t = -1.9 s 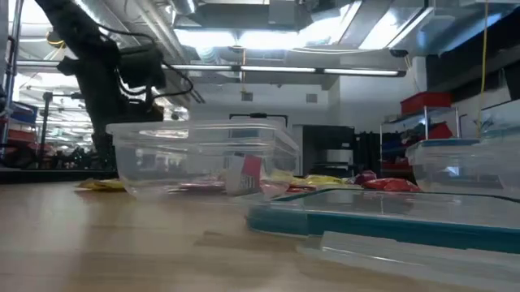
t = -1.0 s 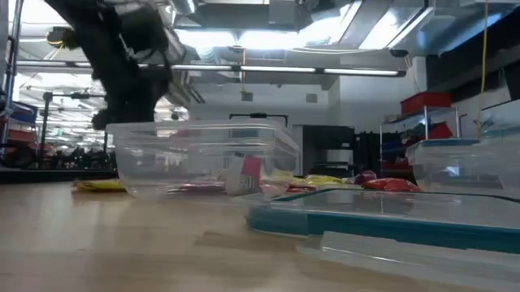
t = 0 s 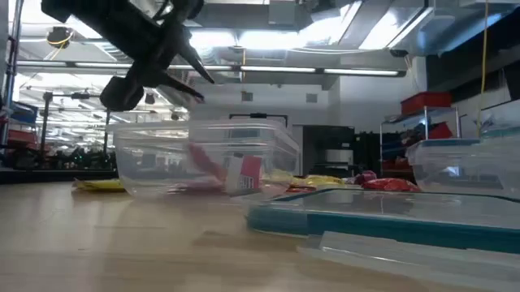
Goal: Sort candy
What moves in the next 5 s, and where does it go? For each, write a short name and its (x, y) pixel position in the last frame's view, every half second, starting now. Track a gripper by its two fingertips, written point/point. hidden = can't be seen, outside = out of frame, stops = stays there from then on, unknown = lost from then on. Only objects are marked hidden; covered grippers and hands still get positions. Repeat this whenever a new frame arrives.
clear plastic container with label: (204, 160) (204, 160) (204, 160) (204, 160) (204, 160) (204, 160) (204, 160) (204, 160) (204, 160) (204, 160) (179, 158)
red candy packet: (221, 169) (223, 171) (223, 171) (223, 171) (223, 171) (223, 171) (221, 172) (219, 174) (219, 174) (219, 174) (199, 176)
red candy packet: hidden hidden hidden hidden (96, 178) (140, 79) (176, 94) (207, 185) (200, 187) (200, 187) (173, 186)
yellow candy packet: (102, 186) (102, 186) (102, 186) (102, 186) (97, 187) (97, 187) (97, 187) (97, 187) (97, 187) (97, 187) (87, 187)
left gripper: (204, 99)/(214, 83) (175, 96)/(184, 68) (118, 169)/(140, 157) (97, 182)/(123, 178) (98, 180)/(104, 179) (136, 78)/(141, 75) (168, 67)/(174, 60) (195, 117)/(205, 105) (195, 64)/(205, 38) (149, 123)/(167, 110) (120, 126)/(140, 118)
right gripper: outside outside outside outside outside outside outside outside outside (344, 144)/(357, 162) (285, 153)/(296, 171)

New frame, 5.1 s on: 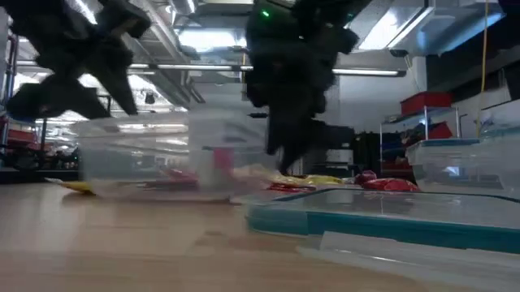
clear plastic container with label: (173, 158) (91, 156) stops
red candy packet: (193, 176) (102, 174) stops
red candy packet: (167, 186) (81, 186) stops
yellow candy packet: (84, 187) (11, 185) stops
red candy packet: (291, 188) (291, 188) (288, 186) (285, 185) (288, 153) (274, 153) (272, 187) (272, 187) (272, 187) (281, 189) (219, 109)
red candy packet: (275, 186) (275, 186) (275, 185) (276, 184) (280, 153) (270, 151) (278, 182) stops
yellow candy packet: (322, 180) (322, 180) (325, 180) (329, 180) (373, 174) (377, 188) stops
left gripper: (115, 123)/(136, 116) (68, 122)/(89, 106) (91, 71)/(105, 62) (113, 20)/(120, 18) (137, 6)/(139, 0) (134, 9)/(137, 0) (135, 10)/(137, 0) (135, 10)/(137, 0) (135, 10)/(137, 0) (135, 10)/(137, 0) outside
right gripper: (270, 155)/(281, 173) (237, 140)/(246, 146) (261, 160)/(268, 163) (285, 180)/(289, 180) (294, 148)/(298, 147) (275, 145)/(279, 144) (276, 170)/(281, 171) (255, 156)/(263, 164) (311, 185)/(315, 182) (313, 194)/(317, 191) (252, 123)/(256, 122)

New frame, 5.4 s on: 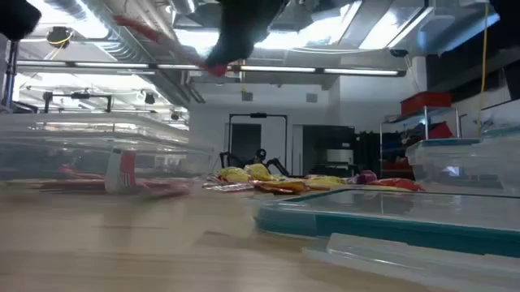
red candy packet: (99, 174) (99, 175) (97, 177) (97, 177) (97, 177) (97, 177) (97, 177) (97, 177) (97, 177) (97, 177) (83, 178)
red candy packet: (81, 186) (81, 186) (81, 186) (81, 186) (81, 186) (81, 186) (81, 186) (81, 186) (81, 186) (81, 186) (65, 186)
red candy packet: (169, 45) (135, 105) (128, 180) (128, 180) (128, 180) (128, 180) (128, 180) (128, 181) (128, 182) (128, 182) (118, 182)
red candy packet: (278, 187) (278, 187) (278, 187) (278, 187) (280, 183) (227, 52) (171, 64) (137, 145) (139, 173) (141, 178) (135, 182)
left gripper: outside (13, 111)/(32, 105) (25, 116)/(42, 108) (22, 121)/(41, 114) (24, 122)/(43, 115) (32, 119)/(50, 112) (35, 118)/(52, 111) (36, 116)/(53, 109) (37, 116)/(54, 109) (45, 116)/(63, 109) (22, 118)/(43, 113)
right gripper: (204, 66)/(208, 67) (179, 96)/(183, 100) (208, 98)/(214, 105) (266, 174)/(273, 174) (286, 193)/(291, 192) (233, 57)/(237, 59) (173, 47)/(177, 50) (137, 48)/(150, 73) (210, 87)/(223, 99) (250, 141)/(258, 146) (214, 147)/(225, 156)

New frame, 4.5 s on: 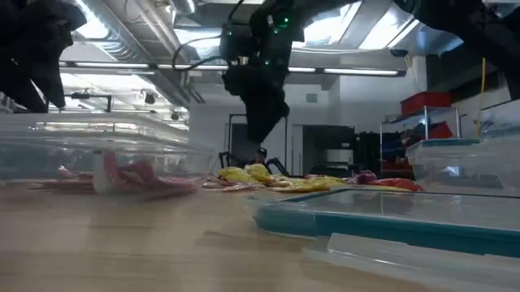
clear plastic container with label: (91, 156) (83, 154) (72, 150) (70, 149) (70, 149) (70, 149) (70, 149) (70, 149) (82, 150) (107, 151) (109, 151)
red candy packet: (97, 177) (83, 178) (54, 179) (47, 179) (47, 179) (47, 179) (47, 179) (47, 179) (63, 179) (96, 178) (97, 178)
red candy packet: (81, 186) (65, 186) (46, 186) (42, 186) (42, 186) (42, 186) (42, 186) (42, 186) (47, 186) (65, 186) (67, 186)
red candy packet: (128, 182) (118, 182) (91, 182) (84, 182) (84, 182) (84, 182) (84, 182) (84, 182) (103, 183) (138, 184) (140, 184)
red candy packet: (141, 178) (135, 182) (106, 183) (99, 182) (99, 182) (99, 182) (99, 182) (99, 182) (118, 184) (154, 187) (157, 187)
red candy packet: (208, 184) (208, 184) (208, 184) (205, 183) (205, 183) (209, 183) (214, 140) (225, 159) (236, 175) (236, 162) (226, 185)
left gripper: (45, 116)/(63, 109) (22, 118)/(43, 113) (20, 112)/(44, 107) (9, 114)/(21, 112) (12, 115)/(26, 112) (16, 115)/(34, 111) outside outside outside (42, 117)/(70, 112) (45, 109)/(70, 102)
right gripper: (250, 141)/(258, 146) (214, 147)/(225, 156) (212, 159)/(224, 167) (219, 182)/(230, 182) (222, 187)/(233, 185) (236, 187)/(242, 186) (245, 130)/(250, 129) (257, 153)/(261, 152) (267, 172)/(271, 171) (260, 154)/(265, 154) (258, 187)/(264, 187)

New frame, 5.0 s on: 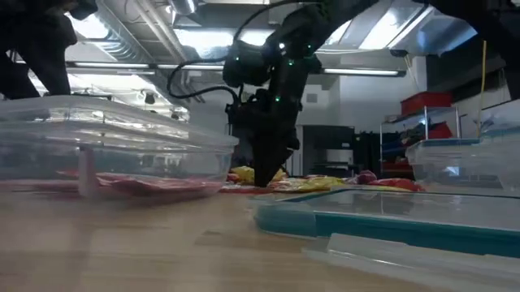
red candy packet: (226, 185) (226, 185) (226, 185) (229, 180) (250, 161) (240, 157) (239, 178) (254, 170) (260, 116) (229, 106) (178, 147)
left gripper: (45, 109)/(70, 102) (45, 109)/(70, 102) (45, 109)/(70, 102) (45, 109)/(70, 102) (45, 109)/(70, 102) (45, 109)/(70, 102) (45, 109)/(70, 102) (45, 109)/(70, 102) (36, 104)/(59, 94) (48, 84)/(67, 71) (80, 56)/(94, 39)
right gripper: (258, 187)/(264, 187) (252, 147)/(257, 146) (255, 173)/(263, 172) (260, 180)/(267, 180) (279, 152)/(284, 151) (268, 149)/(272, 148) (269, 187)/(273, 186) (282, 173)/(286, 172) (285, 118)/(289, 117) (252, 83)/(258, 89) (200, 81)/(209, 96)

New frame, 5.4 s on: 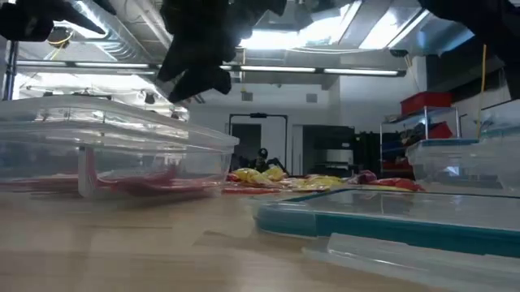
red candy packet: (241, 189) (241, 189) (241, 189) (240, 187) (230, 153) (210, 117) (195, 146) (180, 174) (177, 180) stops
left gripper: (106, 33)/(116, 15) (108, 36)/(119, 18) (109, 37)/(120, 18) (109, 37)/(120, 19) (109, 37)/(120, 19) (113, 34)/(122, 16) (120, 28)/(126, 9) (127, 22)/(129, 1) (129, 22)/(133, 2) (130, 24)/(136, 4) (130, 24)/(138, 5)
right gripper: (158, 79)/(170, 101) (245, 140)/(253, 152) (250, 170)/(259, 174) (255, 186)/(262, 185) (255, 152)/(259, 151) (244, 94)/(249, 96) (234, 68)/(240, 74) (225, 42)/(232, 51) (223, 62)/(232, 71) (223, 93)/(234, 101) (223, 112)/(235, 119)

